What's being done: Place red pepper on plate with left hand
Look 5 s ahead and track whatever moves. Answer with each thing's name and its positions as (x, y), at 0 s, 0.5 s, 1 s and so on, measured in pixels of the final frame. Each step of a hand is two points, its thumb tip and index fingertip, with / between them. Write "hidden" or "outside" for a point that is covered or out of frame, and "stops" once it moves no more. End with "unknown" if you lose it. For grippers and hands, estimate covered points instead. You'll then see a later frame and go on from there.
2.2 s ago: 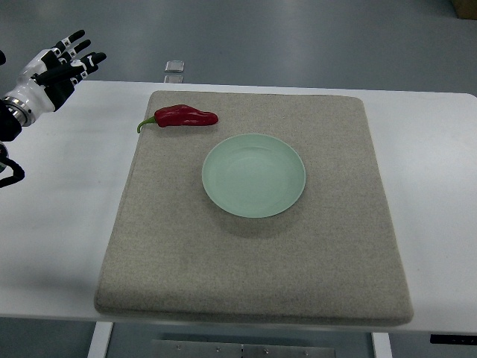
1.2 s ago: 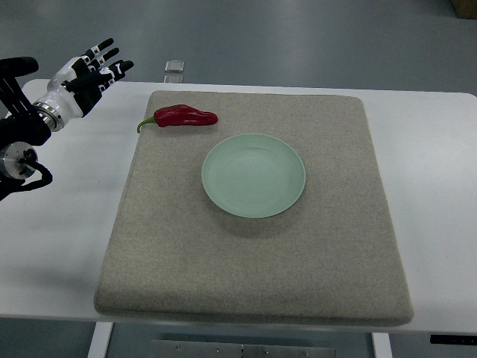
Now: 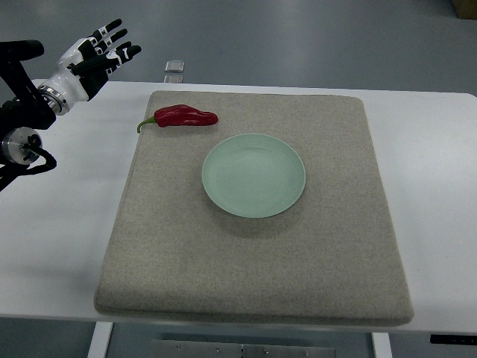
left robot hand: (140, 48)/(121, 21) (144, 42)/(124, 8) (162, 97)/(162, 39) (165, 124)/(183, 68) (173, 129)/(194, 80) (176, 131)/(196, 89) (173, 129)/(191, 96) (175, 129)/(191, 102) (178, 129)/(192, 107) (178, 128)/(190, 109) (182, 123)/(192, 105)

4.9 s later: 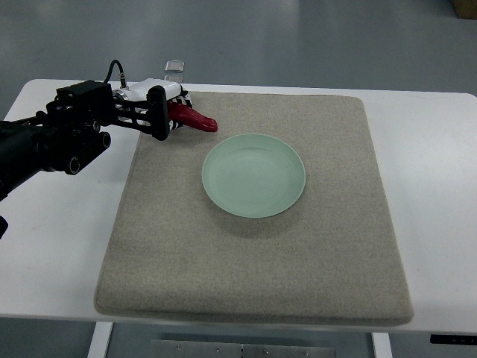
red pepper: (184, 116) (186, 102) (194, 91) (229, 100) (238, 127) (246, 154) (253, 156) (259, 158) stops
left robot hand: (182, 125)/(192, 107) (185, 114)/(194, 96) (194, 102)/(203, 85) (229, 111)/(242, 95) (237, 138)/(251, 124) (245, 165)/(261, 153) (247, 170)/(269, 149) (248, 161)/(278, 118) (242, 109)/(253, 49) (204, 53)/(182, 0) (167, 37)/(133, 0)

